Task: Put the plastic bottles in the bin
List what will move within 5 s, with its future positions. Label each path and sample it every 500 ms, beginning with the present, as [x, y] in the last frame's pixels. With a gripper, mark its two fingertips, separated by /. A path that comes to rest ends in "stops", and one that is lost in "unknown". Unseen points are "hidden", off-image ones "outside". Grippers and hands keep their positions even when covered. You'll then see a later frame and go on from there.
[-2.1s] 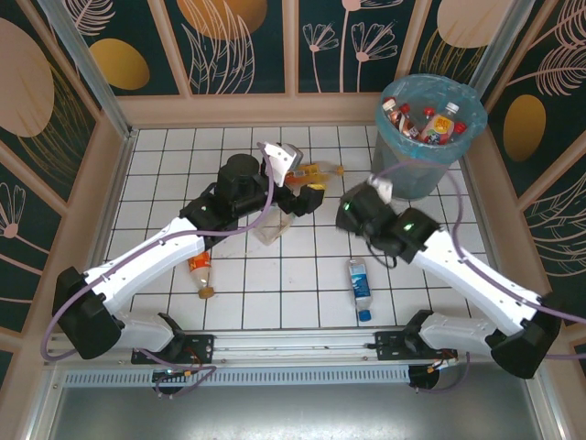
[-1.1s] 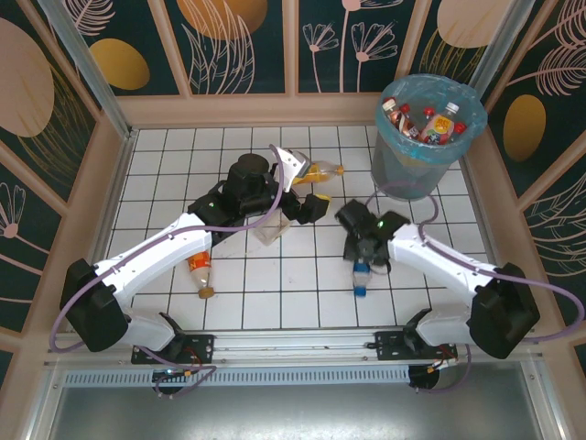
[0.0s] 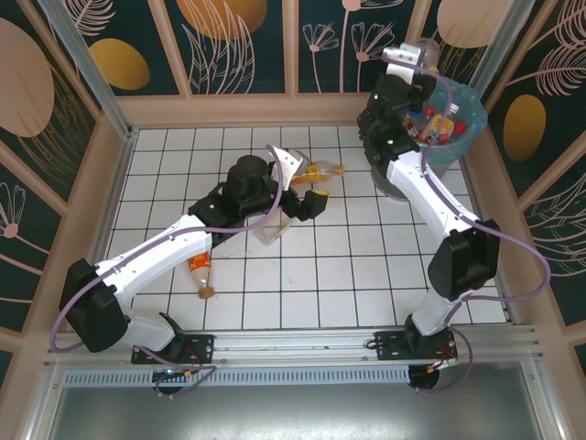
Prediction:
blue-label bottle with blue cap: [421, 82] [423, 96] [425, 99] [419, 105] [416, 106] stops
robot's left gripper: [303, 171]/[329, 191] [301, 170]/[328, 190] [302, 171]/[328, 191] [303, 173]/[329, 192] [304, 175]/[330, 193] [304, 175]/[330, 193] [266, 160]/[299, 174] [226, 220]/[259, 226] [241, 229]/[271, 237] [247, 229]/[277, 237] [252, 234]/[278, 243]
robot's right gripper: [418, 64]/[434, 69] [423, 89]/[438, 95] [416, 95]/[439, 103] [408, 103]/[421, 108] [400, 101]/[410, 104] [405, 115]/[416, 120] [379, 76]/[406, 85] [301, 185]/[322, 186] [298, 201]/[315, 209] [295, 200]/[306, 209] [289, 199]/[300, 208]

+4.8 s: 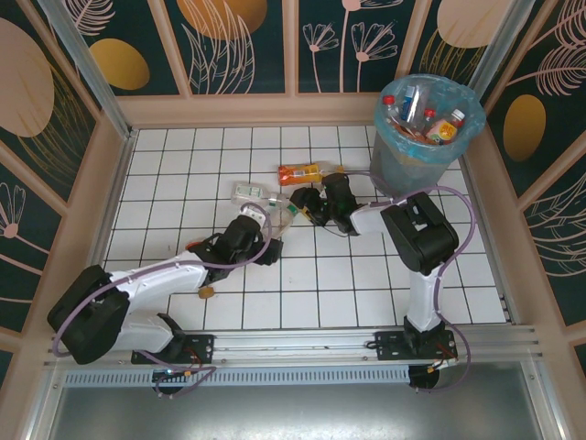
clear bottle with green cap: [276, 225] [277, 225] [280, 230] [286, 242] [283, 244] [278, 243] hidden hidden hidden [432, 105] [438, 115]
robot's left gripper: [250, 232]/[278, 240] [252, 237]/[277, 246] [252, 231]/[279, 241] [269, 233]/[292, 242] [265, 245]/[288, 254] [265, 248]/[283, 257] [263, 247]/[281, 256] [258, 215]/[286, 229] [259, 189]/[290, 205] [259, 195]/[289, 210] [260, 196]/[290, 211]
robot's right gripper: [291, 199]/[302, 208] [289, 200]/[297, 207] [290, 204]/[296, 209] [290, 216]/[300, 224] [283, 215]/[294, 222] [282, 215]/[292, 223] [283, 216]/[290, 222] [302, 177]/[311, 180] [416, 68]/[432, 73] [440, 91]/[455, 94] [436, 94]/[450, 98]

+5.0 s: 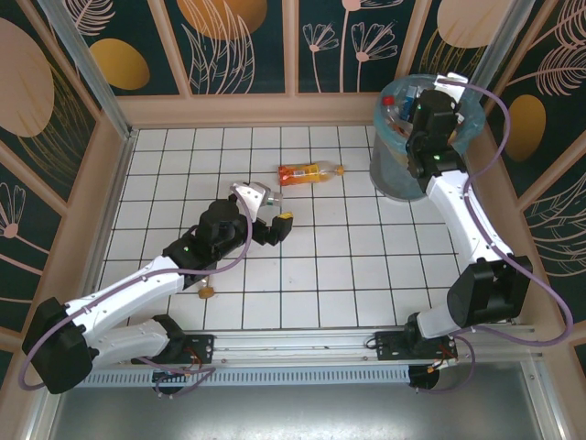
blue-label bottle with blue cap: [414, 105] [411, 115] [409, 117] [409, 120] stops
clear bottle with green cap: [438, 115] [430, 123] [428, 125] [424, 125] [423, 126] [423, 128] stops
orange-label bottle with gold cap: [200, 268] [200, 268] [200, 268] [200, 268] [200, 268] [200, 268] [200, 268] [200, 268] [199, 268] [201, 268] [216, 270]
robot's left gripper: [260, 196]/[290, 211] [262, 198]/[291, 213] [262, 198]/[292, 214] [262, 198]/[292, 214] [261, 198]/[291, 213] [259, 200]/[289, 215] [243, 191]/[276, 201] [211, 187]/[240, 182] [144, 190]/[176, 172] [107, 212]/[139, 187] [123, 213]/[155, 192]
robot's right gripper: [435, 94]/[450, 98] [429, 122]/[442, 126] [422, 117]/[445, 123] [436, 92]/[449, 96] [435, 115]/[442, 118] [436, 116]/[448, 121] [413, 89]/[438, 98] [291, 148]/[311, 141] [200, 229]/[219, 217] [187, 253]/[208, 241] [194, 256]/[210, 247]

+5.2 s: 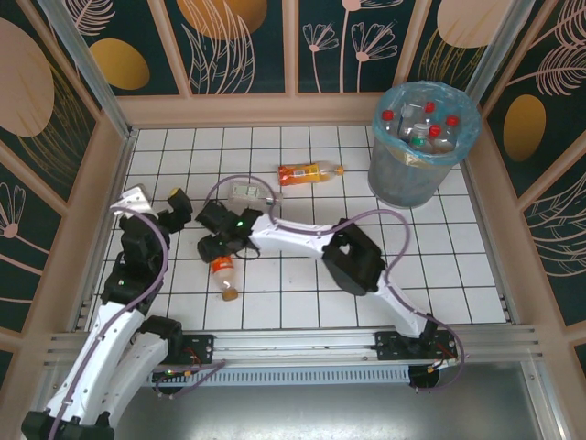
blue-label bottle with blue cap: [410, 122] [410, 122] [410, 122] hidden hidden hidden [408, 111] stops
orange-label bottle with gold cap: [223, 270] [312, 162] [377, 96] [401, 97] [410, 101] hidden hidden hidden [423, 145] stops
robot's left gripper: [141, 205]/[173, 189] [225, 183]/[250, 180] [260, 174]/[286, 175] [257, 180]/[283, 181] [256, 181]/[282, 182] [255, 184]/[281, 185] [254, 188]/[281, 189] [249, 186]/[278, 188] [236, 193]/[267, 194] [203, 220]/[235, 216] [201, 225]/[233, 219]
robot's right gripper: [207, 249]/[224, 240] [307, 101]/[331, 99] [400, 64]/[425, 68] [422, 62]/[446, 69] [405, 76]/[433, 78] [406, 92]/[424, 93] [415, 124]/[426, 126] [405, 89]/[430, 96] [289, 134]/[311, 124] [241, 181]/[256, 166] [237, 186]/[250, 170]

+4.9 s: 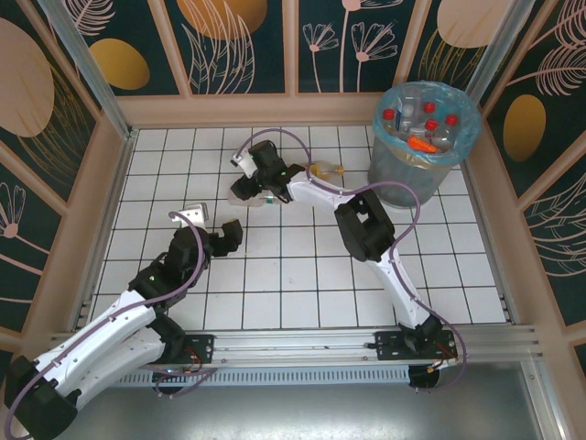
clear bottle with white cap: [253, 197] [252, 200] [252, 211] [258, 215] [270, 198] [320, 145] [430, 99] [430, 104] [430, 108] stops
robot's left gripper: [201, 225]/[233, 219] [202, 225]/[234, 219] [202, 220]/[233, 212] [200, 220]/[231, 212] [195, 221]/[226, 212] [246, 215]/[272, 218] [302, 177]/[327, 188] [294, 193]/[320, 203] [292, 196]/[318, 205] stops
robot's right gripper: [237, 186]/[250, 170] [237, 189]/[250, 172] [240, 223]/[251, 205] [248, 224]/[256, 211] [256, 206]/[268, 195] [325, 112]/[346, 106] [426, 87]/[450, 91] [419, 97]/[449, 101] [417, 103]/[441, 106] [419, 110]/[440, 117] [425, 105]/[443, 112]

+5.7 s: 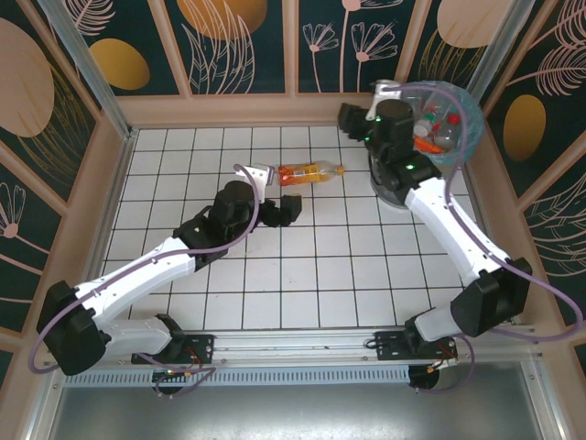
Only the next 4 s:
orange and yellow bottle: [309, 172] [312, 174] [317, 184] [328, 216] [335, 240] [338, 240] [336, 232] [330, 232] [341, 159]
robot's left gripper: [266, 187]/[298, 194] [232, 213]/[266, 215] [226, 219]/[259, 219] [229, 221]/[262, 222] [232, 222]/[265, 223] [235, 222]/[267, 223] [237, 222]/[269, 223] [235, 221]/[267, 222] [232, 213]/[265, 215]
robot's right gripper: [349, 104]/[372, 105] [286, 157]/[308, 149] [295, 168]/[316, 163] [291, 197]/[315, 191] [302, 239]/[325, 223] [303, 240]/[322, 219] [314, 239]/[327, 212] [314, 236]/[320, 220] [312, 171]/[323, 158]

